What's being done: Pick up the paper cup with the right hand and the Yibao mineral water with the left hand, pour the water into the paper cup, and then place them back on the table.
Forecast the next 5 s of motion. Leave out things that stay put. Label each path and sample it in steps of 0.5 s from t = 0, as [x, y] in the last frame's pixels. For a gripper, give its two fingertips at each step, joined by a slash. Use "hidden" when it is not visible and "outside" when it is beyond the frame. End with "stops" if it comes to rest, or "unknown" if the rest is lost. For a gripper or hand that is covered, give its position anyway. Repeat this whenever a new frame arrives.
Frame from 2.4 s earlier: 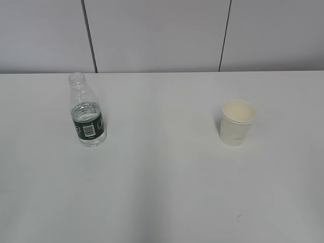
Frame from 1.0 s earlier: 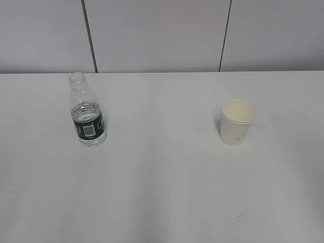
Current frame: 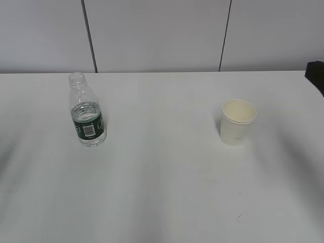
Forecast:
robot's left gripper: outside outside outside/[9, 99] [6, 97]/[17, 100] [6, 97]/[17, 100] [6, 99]/[17, 101] [6, 99]/[17, 102] [6, 91]/[17, 94] stops
robot's right gripper: [312, 65]/outside [270, 84]/[300, 78] [256, 103]/[283, 100] [249, 126]/[274, 124] [247, 133]/[272, 130] [245, 141]/[269, 139] [240, 134]/[264, 132] [240, 131]/[264, 128] [235, 132]/[258, 130] [230, 129]/[252, 127] [228, 123]/[250, 120]

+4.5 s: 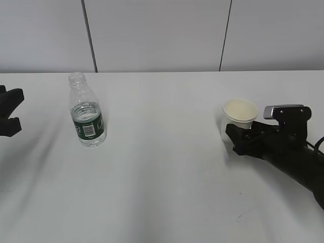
white paper cup: [238, 121] [236, 119] [235, 117] [234, 117] [234, 115] [233, 115] [233, 114] [230, 116] [228, 117] stops
robot's left gripper: [6, 91]/[17, 94] [6, 91]/[17, 94] [6, 91]/[17, 94] [6, 91]/[17, 94] [6, 91]/[17, 94] [8, 92]/[20, 96] [18, 102]/[29, 105] [42, 118]/[63, 126] [60, 116]/[80, 124] [83, 105]/[101, 114] [89, 107]/[102, 113]
robot's right gripper: [230, 130]/[252, 128] [228, 122]/[250, 120] [225, 133]/[246, 131] [222, 128]/[245, 125] [220, 125]/[242, 122] [221, 124]/[240, 122] [222, 123]/[240, 122] [219, 125]/[236, 122] [215, 127]/[232, 123] stops

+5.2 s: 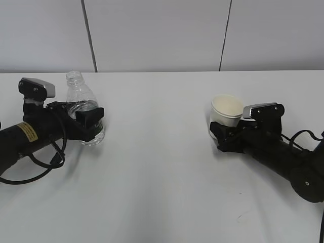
clear water bottle with green label: [85, 111] [87, 112] [87, 109] [84, 103] [85, 101] [90, 98] [93, 97] [92, 96] [91, 96] [89, 95] [87, 92]
white paper cup: [226, 118] [213, 123] [196, 126] [173, 130] [159, 134] [155, 132] [152, 130] [149, 129] [145, 127] stops
robot's left gripper: [90, 107]/[101, 112] [90, 108]/[101, 113] [92, 105]/[103, 111] [90, 103]/[101, 111] [95, 96]/[104, 108] [101, 88]/[109, 102] [98, 89]/[103, 105] [94, 88]/[99, 104] [93, 87]/[96, 104] [94, 87]/[97, 104] [92, 84]/[93, 101]
robot's right gripper: [214, 127]/[231, 124] [203, 135]/[218, 128] [189, 138]/[201, 129] [163, 144]/[174, 133] [149, 150]/[159, 138] [149, 150]/[159, 138] [148, 143]/[159, 131] [147, 140]/[157, 129] [143, 138]/[153, 126] [140, 140]/[149, 128] [140, 140]/[150, 128]

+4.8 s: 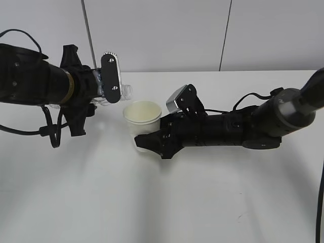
clear water bottle with green label: [88, 94] [87, 91] [88, 89] [87, 88] [87, 87] [87, 86] stops
robot's left gripper: [92, 85]/[94, 102] [91, 83]/[92, 100] [94, 82]/[94, 99] [92, 80]/[91, 97] [92, 79]/[91, 96] [92, 79]/[91, 95] [93, 78]/[91, 95] [92, 77]/[91, 94] [92, 77]/[91, 93] stops

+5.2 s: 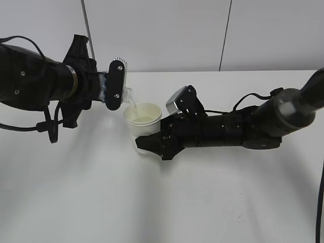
clear water bottle with green label: [88, 84] [89, 84] [92, 88] [91, 94] [85, 91] [77, 83] [69, 75] [74, 85] [78, 89] [86, 90] [94, 90]
white paper cup: [144, 128] [144, 128] [144, 129] [145, 128] [146, 124] [147, 119] [149, 114] [153, 106] [171, 95] [196, 89] [208, 92]
robot's left gripper: [93, 74]/[91, 91] [93, 74]/[91, 91] [98, 77]/[100, 94] [92, 86]/[100, 101] [81, 86]/[94, 95] [72, 82]/[85, 88] [70, 76]/[81, 80] [79, 83]/[90, 86] [82, 86]/[92, 90] [93, 87]/[103, 91] [99, 88]/[109, 91]
robot's right gripper: [140, 142]/[150, 129] [140, 142]/[150, 129] [141, 142]/[150, 130] [141, 141]/[151, 129] [141, 138]/[151, 126] [142, 131]/[153, 121] [143, 125]/[155, 117] [145, 118]/[158, 111] [160, 105]/[173, 101] [189, 95]/[203, 93] [199, 99]/[213, 96]

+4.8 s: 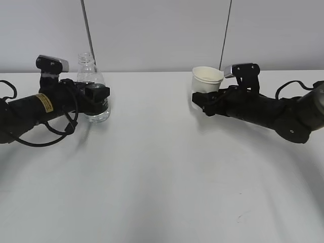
white paper cup: [206, 89] [210, 95] stops
robot's left gripper: [98, 87]/[108, 91] [99, 88]/[109, 91] [99, 88]/[109, 92] [99, 88]/[109, 92] [99, 88]/[109, 92] [99, 88]/[109, 92] [98, 88]/[108, 92] [98, 88]/[108, 92] [96, 88]/[110, 94] [94, 79]/[110, 85] [84, 55]/[101, 61]
robot's right gripper: [197, 98]/[211, 95] [201, 103]/[216, 100] [202, 106]/[217, 103] [202, 106]/[217, 103] [200, 106]/[219, 103] [203, 111]/[222, 107] [207, 109]/[227, 105] [217, 120]/[237, 116] [219, 110]/[240, 106] [220, 100]/[242, 95] [225, 80]/[247, 74]

